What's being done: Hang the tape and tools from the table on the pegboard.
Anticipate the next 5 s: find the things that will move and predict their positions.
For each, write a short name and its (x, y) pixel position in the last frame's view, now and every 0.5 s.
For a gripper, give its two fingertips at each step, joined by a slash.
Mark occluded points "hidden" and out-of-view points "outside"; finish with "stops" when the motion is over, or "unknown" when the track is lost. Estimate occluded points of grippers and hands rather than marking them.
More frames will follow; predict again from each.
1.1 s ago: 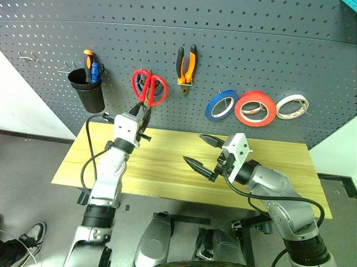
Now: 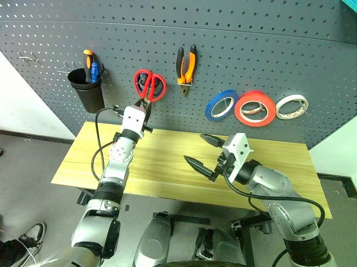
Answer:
red-handled scissors: (149, 90) (150, 92) (149, 93) (147, 93) (148, 94) (146, 94) (135, 96) (121, 95) (115, 93) (113, 92) (112, 92)
red-handled screwdriver: hidden (110, 156) (110, 157) (110, 157) (111, 158) (111, 159) (103, 163) (93, 167) (89, 167) stops
left gripper: (142, 98)/(150, 103) (143, 100)/(150, 103) (142, 101)/(150, 105) (135, 103)/(152, 108) (119, 123)/(140, 126) (103, 151)/(122, 151) (100, 151)/(119, 153) (92, 151)/(111, 153) (83, 157)/(102, 158) (81, 161)/(100, 161) (84, 161)/(93, 161)
right gripper: (199, 135)/(184, 156) (195, 129)/(178, 152) (198, 112)/(179, 136) (200, 108)/(180, 132) (201, 112)/(180, 136) (200, 119)/(181, 142) (201, 126)/(182, 149) (202, 134)/(185, 157) (202, 137)/(187, 161) (205, 143)/(189, 169) (206, 144)/(190, 169)

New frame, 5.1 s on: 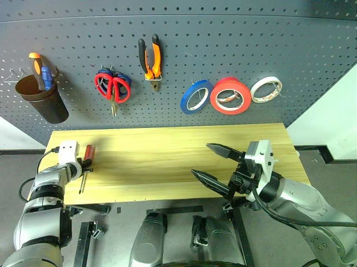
red-handled scissors: (112, 92) (111, 92) (119, 91) (128, 89) (129, 88) (128, 89) (128, 89) (128, 89) (130, 89) (133, 95) (138, 103)
red-handled screwdriver: (86, 167) (85, 155) (82, 119) (76, 77) (55, 31) (56, 32) (50, 37) (53, 54) (60, 75) (68, 80) (80, 90)
left gripper: (85, 161)/(92, 161) (84, 149)/(91, 150) (79, 115)/(89, 116) (70, 73)/(83, 74) (48, 21)/(62, 22) (47, 21)/(62, 23) (42, 29)/(56, 31) (33, 34)/(54, 38) (20, 21)/(55, 30) (67, 36)/(96, 50) (143, 101)/(159, 115)
right gripper: (206, 145)/(190, 170) (203, 140)/(188, 164) (202, 135)/(187, 159) (202, 133)/(187, 156) (204, 136)/(187, 159) (205, 139)/(189, 162) (205, 139)/(189, 162) (204, 139)/(188, 162) (202, 135)/(186, 158) (203, 121)/(186, 145) (211, 116)/(193, 138)

